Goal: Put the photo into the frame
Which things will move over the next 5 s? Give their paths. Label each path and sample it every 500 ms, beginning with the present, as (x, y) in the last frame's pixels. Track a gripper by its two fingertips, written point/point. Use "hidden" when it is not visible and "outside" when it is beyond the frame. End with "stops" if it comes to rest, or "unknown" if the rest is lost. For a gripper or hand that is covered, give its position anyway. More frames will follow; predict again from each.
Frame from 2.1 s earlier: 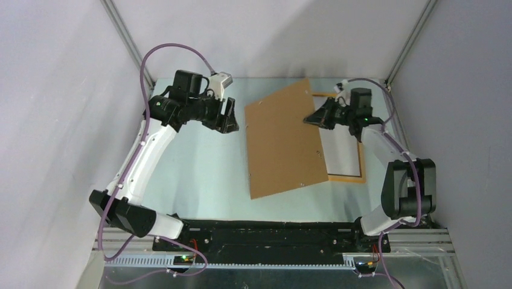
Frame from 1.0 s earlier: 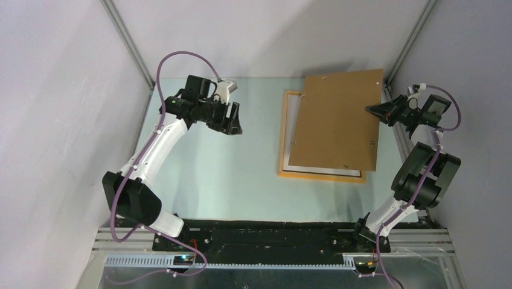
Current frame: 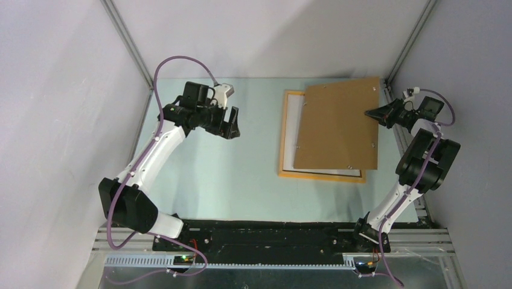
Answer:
brown backing board: (338, 125) (330, 124) (326, 120) (324, 117) (325, 117) (327, 117) (330, 117) (331, 117) (332, 119) (328, 123) (323, 128)
robot's left gripper: (222, 127)/(239, 134) (225, 128)/(241, 134) (255, 123)/(270, 131) (273, 139)/(289, 148) (282, 143)/(296, 152) (286, 148)/(300, 157) (287, 154)/(301, 164) (281, 150)/(295, 161) (247, 126)/(264, 133) (242, 126)/(259, 132) (242, 127)/(259, 133)
robot's right gripper: (365, 112)/(365, 112) (358, 111)/(358, 111) (355, 106)/(355, 106) (354, 104)/(354, 104) (354, 104)/(354, 104) (355, 104)/(355, 104) (359, 102)/(359, 102) (362, 102)/(362, 102) (361, 106)/(361, 106) (356, 112)/(356, 112) (351, 115)/(351, 115)

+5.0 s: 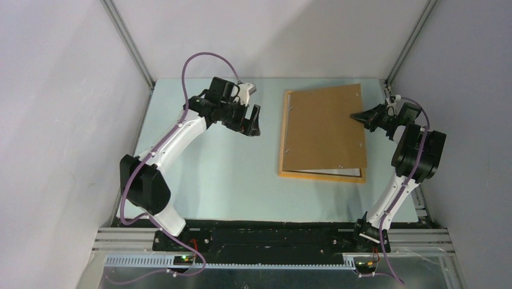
robot's right gripper: (351, 115)/(351, 115) (349, 114)/(349, 114) (349, 114)/(349, 114) (349, 114)/(349, 114) (349, 114)/(349, 114) (348, 115)/(348, 115) (348, 116)/(348, 116) (348, 117)/(348, 117) (347, 120)/(347, 120) (347, 121)/(347, 121) (346, 123)/(346, 126)

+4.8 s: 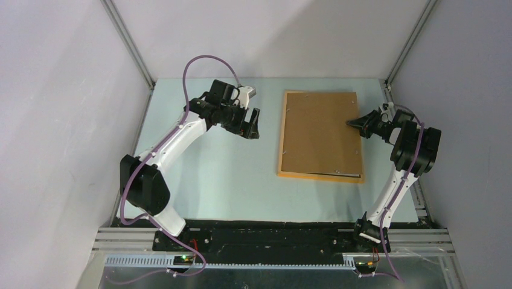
robot's left gripper: (241, 129)/(258, 136) (241, 130)/(258, 137) (241, 130)/(257, 137) (241, 130)/(258, 137) (245, 133)/(262, 139) (256, 133)/(272, 137) (260, 135)/(276, 139) stops
robot's right gripper: (346, 122)/(347, 124) (343, 125)/(344, 128) (341, 123)/(343, 127) (339, 124)/(340, 127) (337, 123)/(339, 127) (333, 124)/(337, 130) (331, 121)/(337, 130) (329, 122)/(339, 132) (330, 125)/(342, 134) (332, 127)/(346, 135) (338, 126)/(353, 133)

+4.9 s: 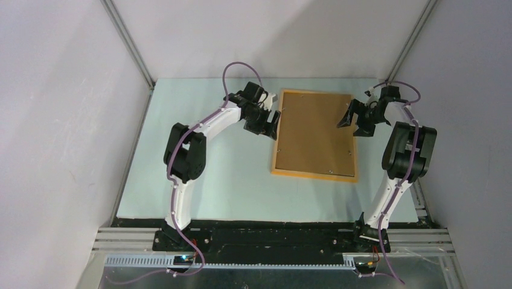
brown backing board: (316, 133) (315, 133) (315, 133) (315, 133) (315, 133) (302, 139) (285, 149) (278, 155) stops
wooden picture frame: (315, 134) (315, 134) (315, 134) (315, 134) (315, 134) (302, 140) (285, 150) (278, 156) stops
robot's left gripper: (260, 134)/(276, 138) (260, 132)/(276, 137) (257, 133)/(274, 138) (252, 135)/(269, 140) (250, 134)/(266, 139) (231, 137)/(249, 143) (225, 137)/(244, 143) (224, 141)/(240, 146) (229, 136)/(241, 140) (230, 134)/(239, 136) (231, 133)/(237, 134)
robot's right gripper: (338, 126)/(353, 134) (341, 125)/(357, 132) (345, 125)/(359, 129) (348, 130)/(357, 132) (352, 133)/(354, 133) (343, 137)/(345, 137) (318, 143)/(320, 143) (311, 146)/(313, 146) stops

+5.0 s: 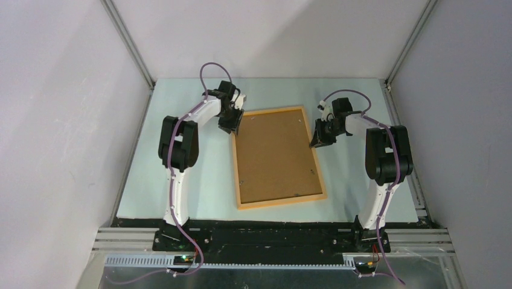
brown backing board: (277, 156) (277, 156) (280, 155) (286, 151) stops
wooden picture frame: (277, 156) (277, 156) (280, 155) (286, 151) stops
robot's left gripper: (231, 133)/(237, 134) (226, 133)/(240, 137) (222, 143)/(240, 148) (236, 165)/(252, 172) (238, 167)/(252, 175) (243, 168)/(255, 176) (245, 170)/(253, 175) (246, 170)/(252, 174) (245, 168)/(256, 176) (245, 168)/(254, 174) (245, 168)/(252, 172)
robot's right gripper: (311, 146)/(313, 146) (311, 146)/(313, 146) (315, 145)/(317, 145) (324, 144)/(326, 144) stops

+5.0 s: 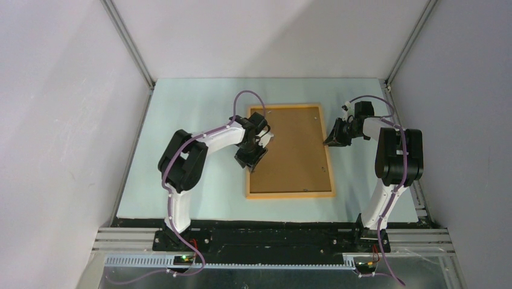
robot's left gripper: (245, 168)/(252, 172) (241, 158)/(256, 167) (238, 136)/(251, 141) (241, 143)/(251, 145) (245, 145)/(251, 146) stops
robot's right gripper: (325, 144)/(327, 144) (325, 144)/(327, 144) (325, 144)/(327, 144) (324, 145)/(330, 147) (323, 152)/(333, 154) (321, 167)/(331, 165) stops

